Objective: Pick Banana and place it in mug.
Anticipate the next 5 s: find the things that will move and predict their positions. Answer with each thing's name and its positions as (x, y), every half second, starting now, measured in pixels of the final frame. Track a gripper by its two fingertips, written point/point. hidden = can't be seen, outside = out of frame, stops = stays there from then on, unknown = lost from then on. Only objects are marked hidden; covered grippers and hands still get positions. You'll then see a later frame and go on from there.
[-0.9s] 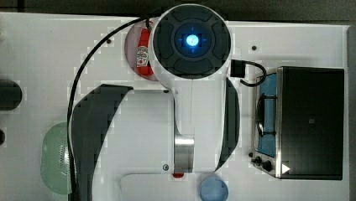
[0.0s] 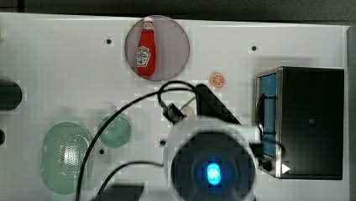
yellow peeled banana: (185, 123) (185, 123) (185, 123) (185, 123) (182, 125) (183, 125) (188, 123) (185, 134) hidden hidden hidden
gripper: (204, 147)/(178, 117) (196, 144)/(177, 124) (202, 130)/(179, 118) (206, 125)/(184, 117) (198, 125)/(177, 120) (194, 121)/(184, 118) (199, 121)/(188, 118) (200, 131)/(186, 128) (176, 132)/(162, 128) (110, 149)/(97, 145) (93, 140)/(82, 135)

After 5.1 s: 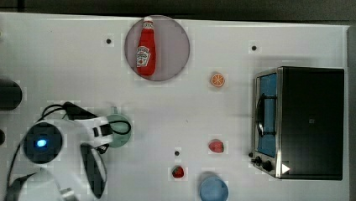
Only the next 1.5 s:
gripper: (98, 139)/(88, 134) (120, 147)/(103, 135) (114, 134)/(89, 118) (125, 129)/(97, 106)

